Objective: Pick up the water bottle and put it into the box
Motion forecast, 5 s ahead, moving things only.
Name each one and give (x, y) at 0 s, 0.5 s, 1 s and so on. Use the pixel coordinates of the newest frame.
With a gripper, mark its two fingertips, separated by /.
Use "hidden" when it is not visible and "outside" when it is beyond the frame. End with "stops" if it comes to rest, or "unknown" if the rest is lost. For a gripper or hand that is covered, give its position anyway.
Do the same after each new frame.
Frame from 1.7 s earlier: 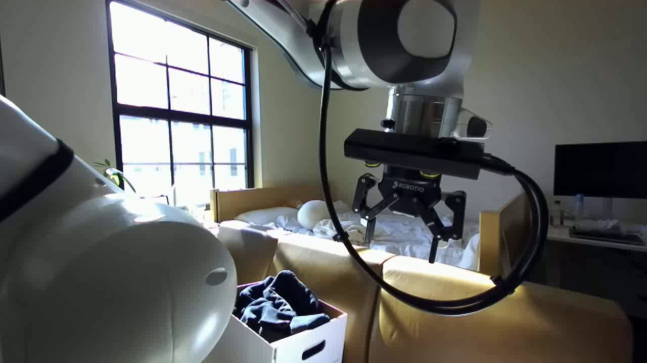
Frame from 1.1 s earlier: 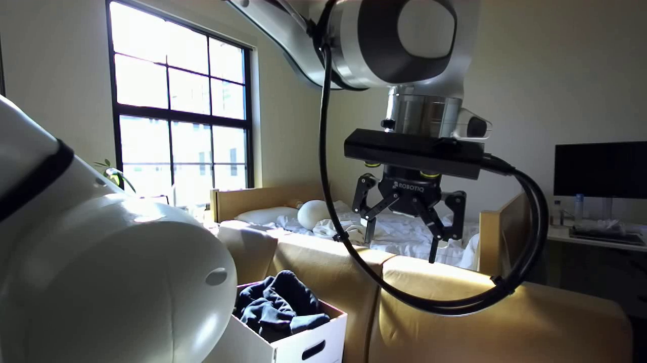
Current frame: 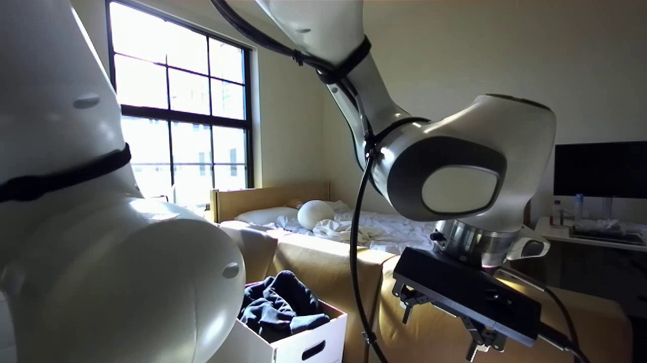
gripper: (466, 355)/(409, 322) outside/(409, 343) outside/(406, 359) outside outside outside outside outside outside outside outside

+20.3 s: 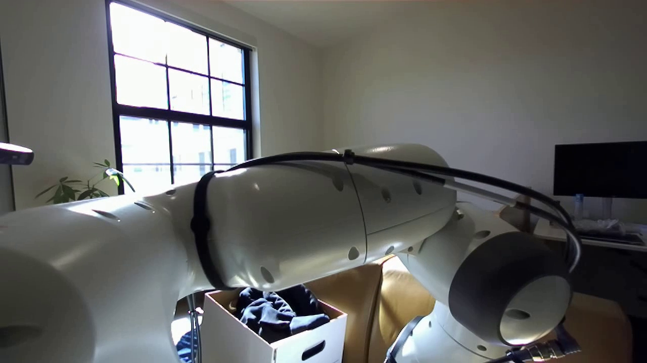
clear water bottle with blue cap: hidden hidden hidden hidden hidden hidden (386, 340) (387, 301) (352, 299) (314, 310) (286, 308)
gripper: outside outside outside outside outside outside (402, 343)/(386, 353) (412, 295)/(393, 303) (367, 304)/(350, 310) (334, 309)/(321, 316) (296, 313)/(286, 320)

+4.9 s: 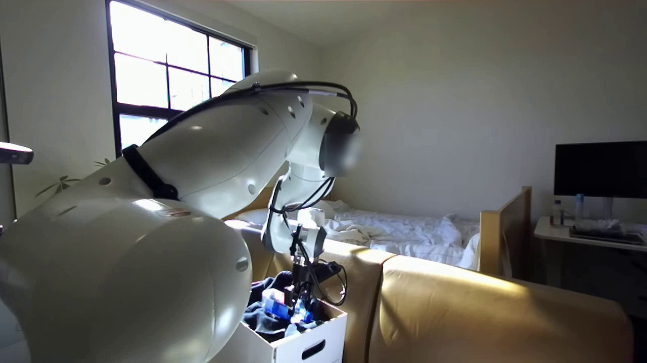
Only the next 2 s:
gripper: (302, 308)/(292, 315) (307, 311)/(296, 319) (328, 290)/(317, 297) (374, 284)/(356, 290) (395, 289)/(372, 294)

